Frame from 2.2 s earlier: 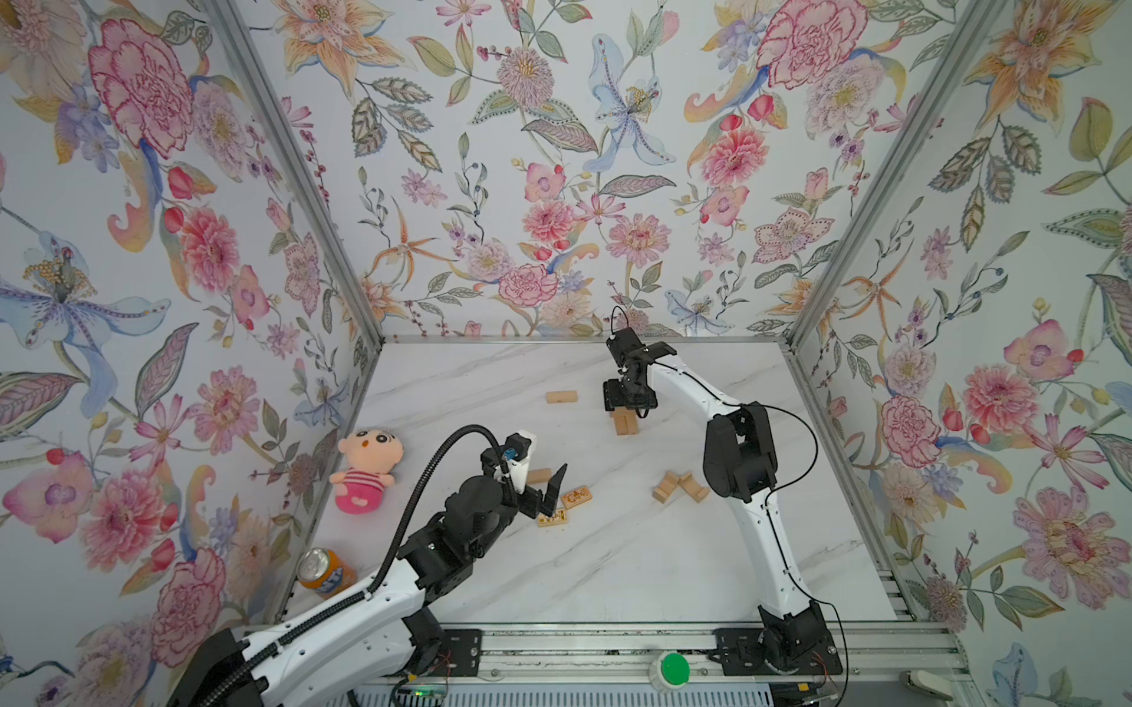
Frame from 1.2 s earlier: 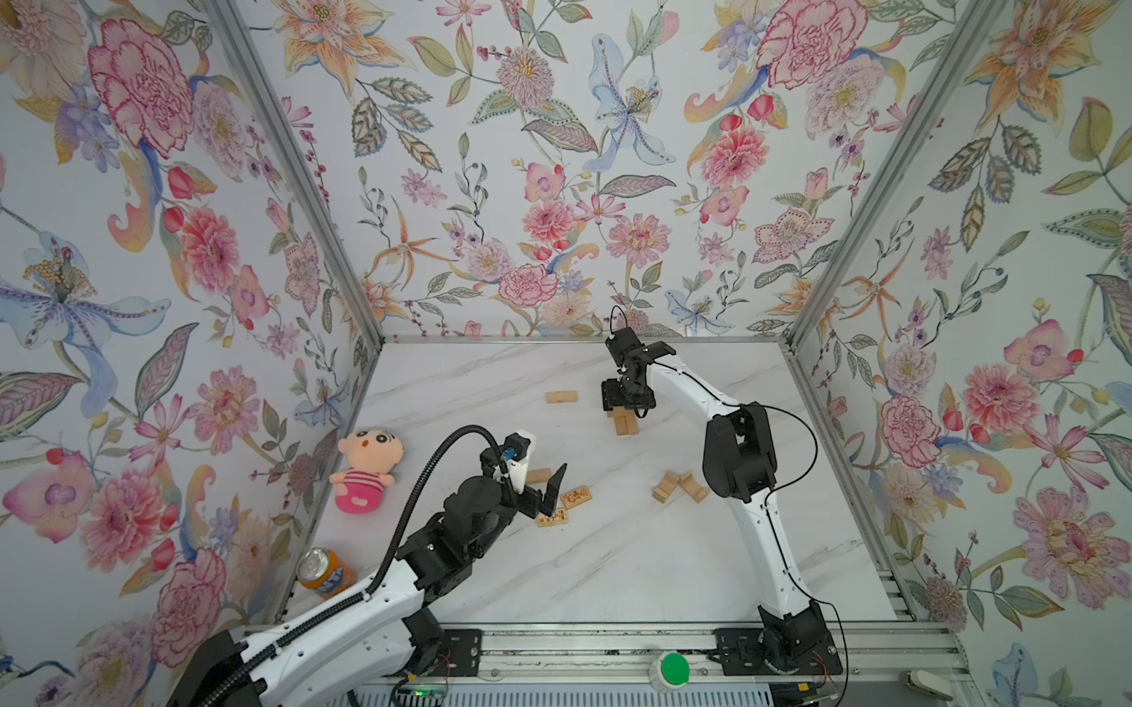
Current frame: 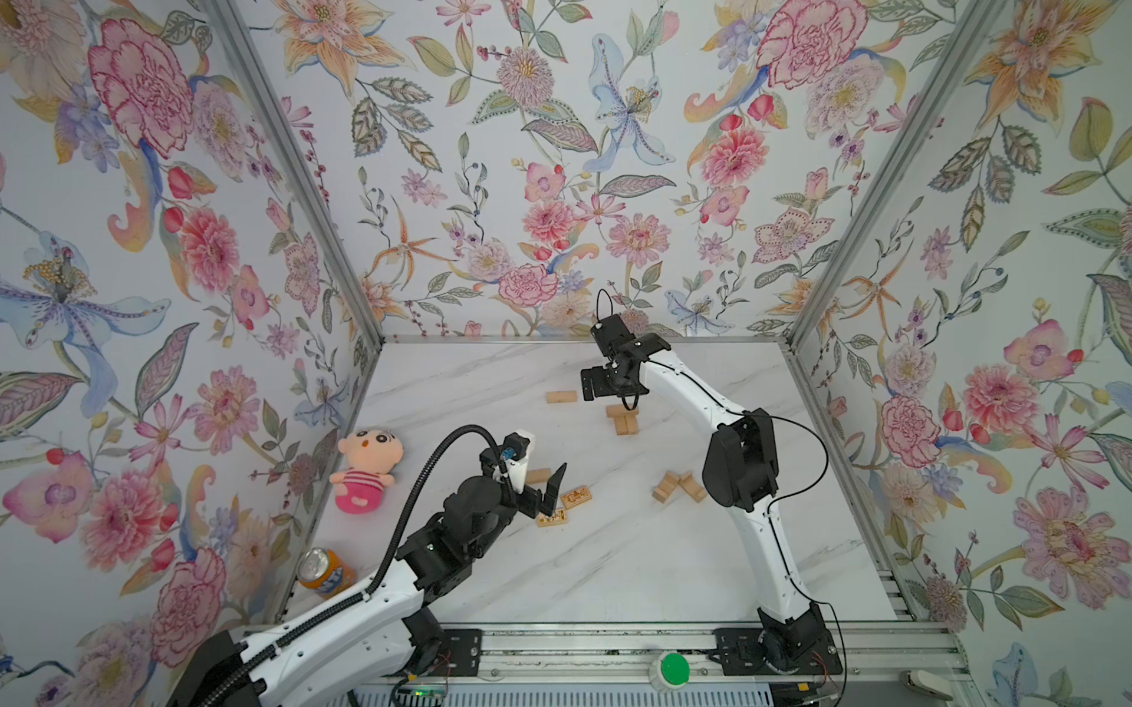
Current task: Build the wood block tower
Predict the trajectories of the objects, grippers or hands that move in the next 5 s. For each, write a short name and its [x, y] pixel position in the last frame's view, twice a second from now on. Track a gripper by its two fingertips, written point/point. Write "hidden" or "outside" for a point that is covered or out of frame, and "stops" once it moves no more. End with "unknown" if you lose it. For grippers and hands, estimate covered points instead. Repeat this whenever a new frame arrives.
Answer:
robot's right gripper: [588, 393]/[626, 389] [552, 388]/[590, 386] [543, 391]/[578, 389] [545, 397]/[579, 394] [545, 396]/[578, 393] [547, 395]/[574, 393] [549, 403]/[576, 400] [545, 418]/[579, 411] [546, 413]/[582, 408] [545, 412]/[580, 407] [545, 422]/[580, 417]

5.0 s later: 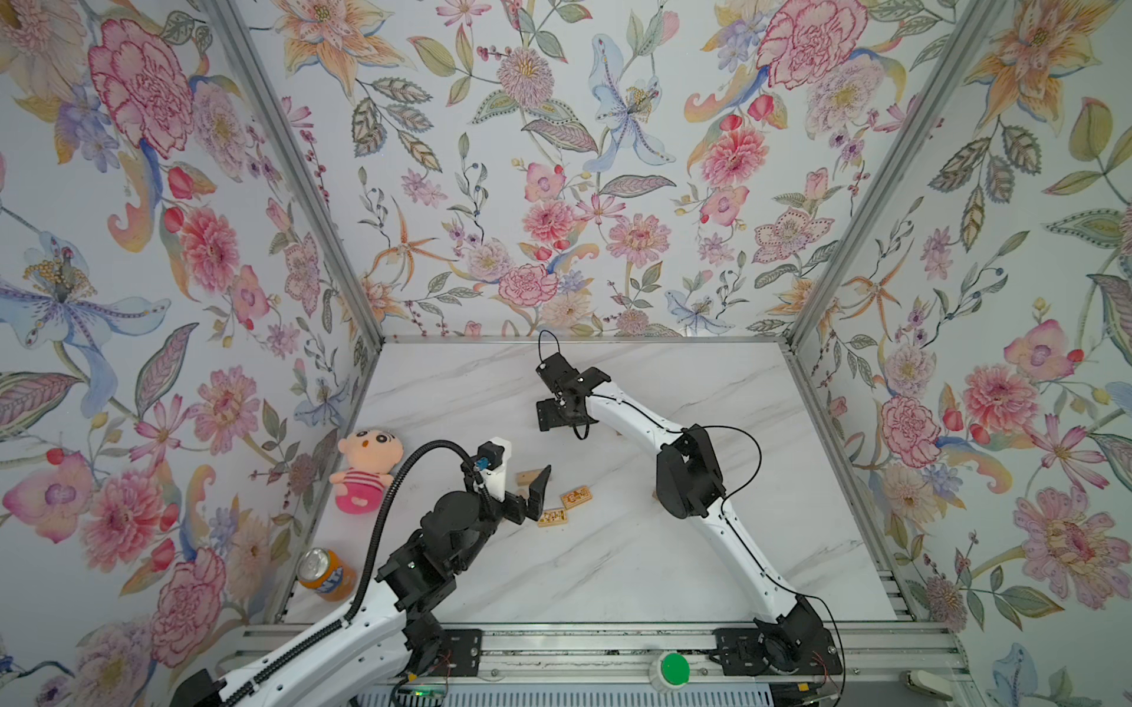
robot's left gripper: [502, 448]/[549, 467] [499, 448]/[546, 467] [500, 450]/[547, 468] [508, 449]/[554, 470] [524, 449]/[568, 472] [542, 459]/[582, 484] [559, 452]/[598, 476] stops
robot's right gripper: [545, 422]/[580, 417] [548, 419]/[580, 416] [551, 418]/[579, 415] [550, 404]/[579, 400] [568, 375]/[599, 372] [598, 402]/[629, 399] [614, 414]/[644, 411] [612, 417]/[642, 416] stops

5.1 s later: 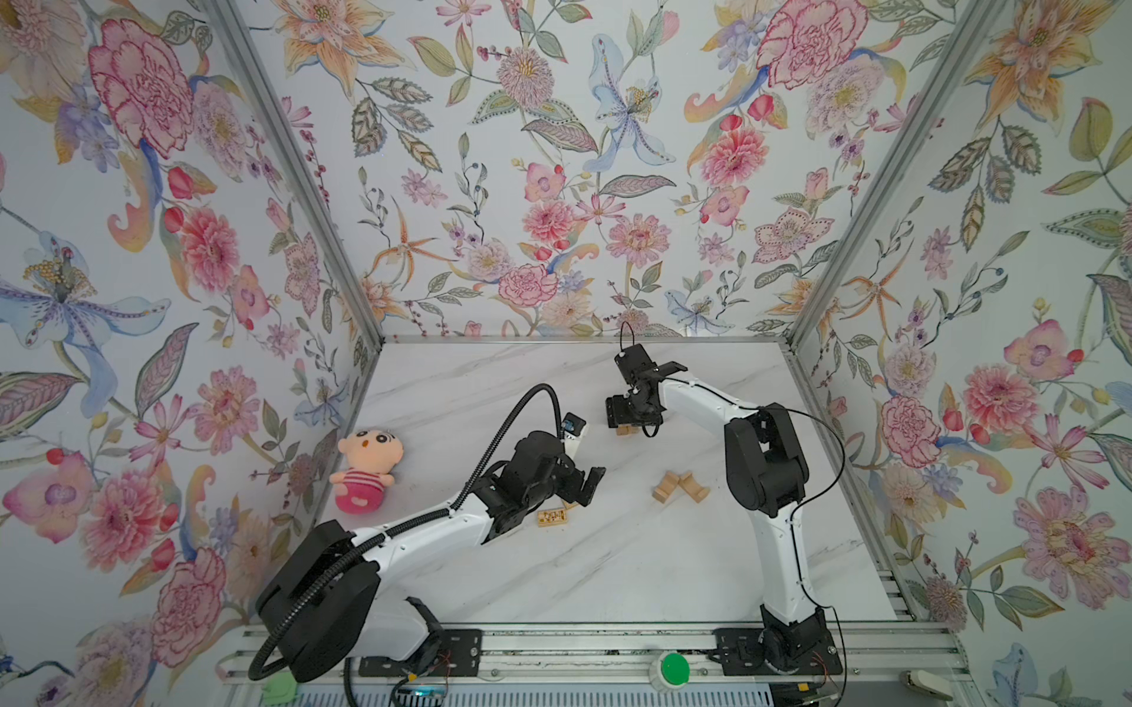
robot's left gripper: [565, 447]/[603, 471] [564, 446]/[603, 470] [554, 441]/[595, 464] [521, 463]/[565, 479] [499, 483]/[543, 491] [492, 489]/[537, 493] stops
robot's right gripper: [610, 422]/[640, 420] [607, 422]/[642, 420] [608, 401]/[645, 399] [599, 431]/[631, 425] [579, 455]/[606, 446] [542, 471]/[566, 458] [529, 471]/[552, 458] [523, 475]/[545, 463] [527, 481]/[548, 469] stops

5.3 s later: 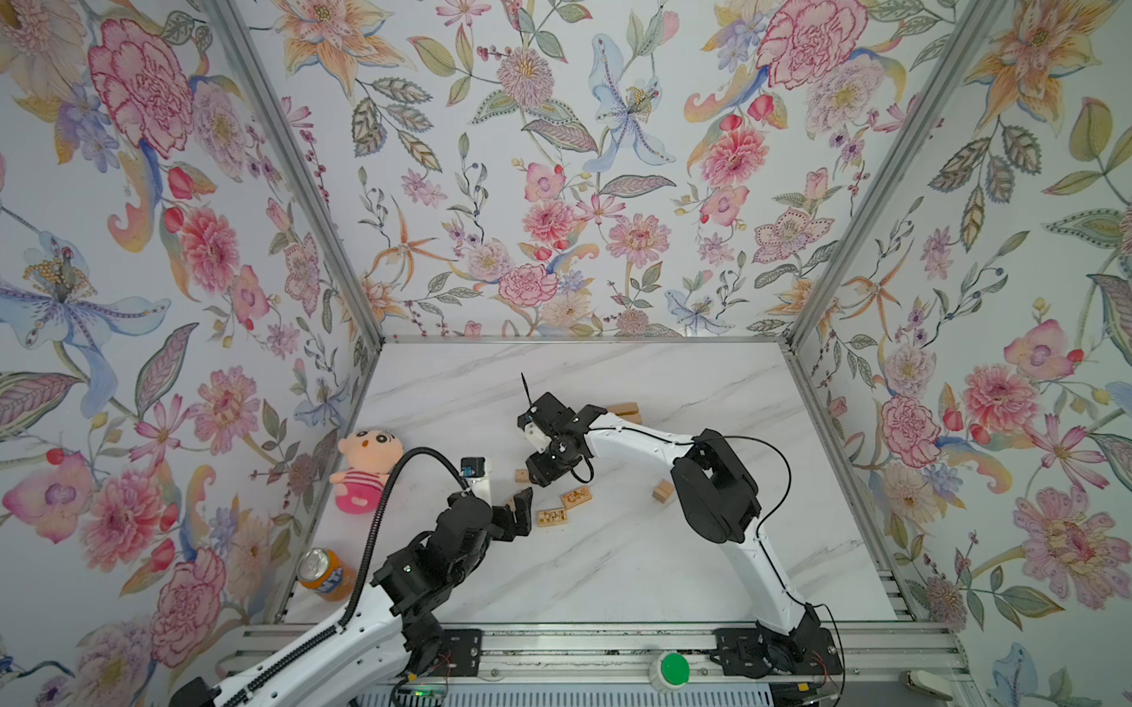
robot's left gripper: [486, 489]/[531, 492] [486, 490]/[532, 492] [486, 490]/[532, 493] [486, 489]/[532, 492] [486, 488]/[532, 492] [485, 487]/[531, 491] [485, 487]/[531, 491] [486, 487]/[532, 491] [488, 485]/[534, 490] [497, 473]/[543, 482] [520, 456]/[565, 468]
robot's right gripper: [532, 480]/[548, 470] [543, 474]/[558, 465] [546, 476]/[565, 465] [536, 464]/[555, 453] [535, 472]/[553, 460] [537, 475]/[554, 463] [541, 472]/[553, 463] [545, 467]/[554, 461] [551, 459]/[559, 454] [563, 433]/[571, 428] [603, 420]/[612, 417]

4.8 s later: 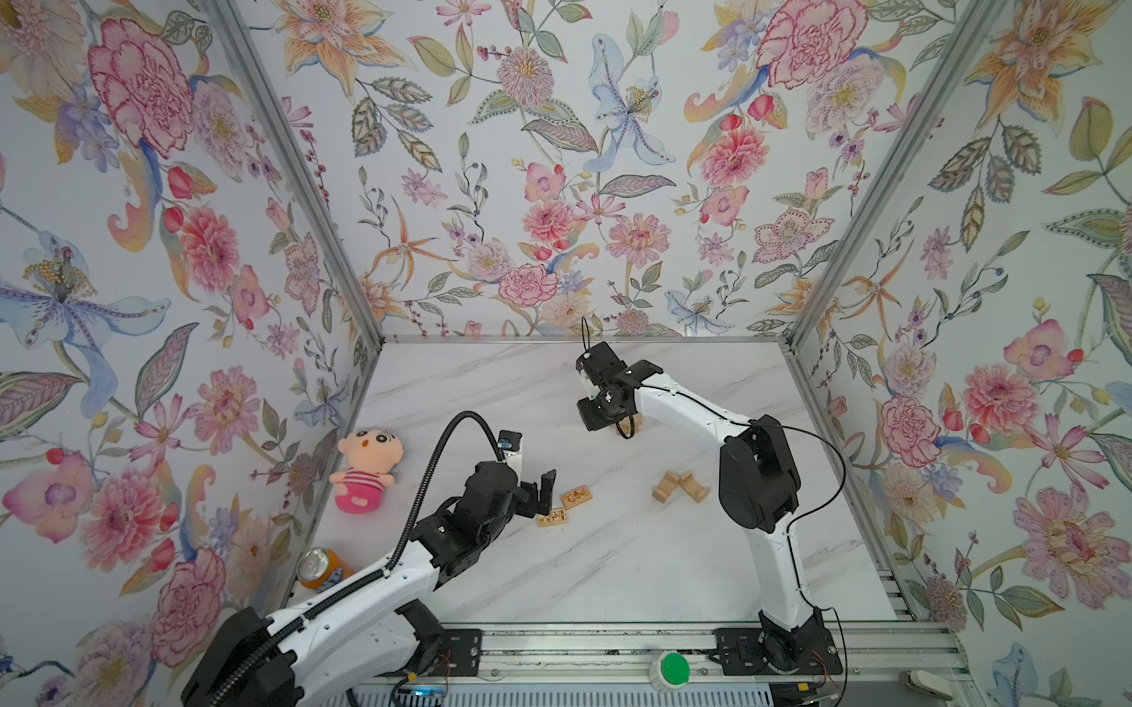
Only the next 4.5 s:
robot's left gripper: [509, 463]/[554, 473] [534, 447]/[578, 460] [537, 445]/[580, 459] [535, 444]/[578, 457] [532, 442]/[575, 455] [531, 443]/[574, 455] [530, 442]/[573, 455] [528, 440]/[571, 453] [514, 450]/[558, 462] [494, 467]/[539, 474]
robot's right gripper: [588, 421]/[597, 417] [612, 418]/[622, 416] [617, 415]/[627, 414] [617, 416]/[627, 414] [616, 419]/[626, 417] [616, 420]/[626, 419] [614, 420]/[628, 418] [613, 415]/[630, 412] [598, 407]/[617, 403] [564, 447]/[585, 439]

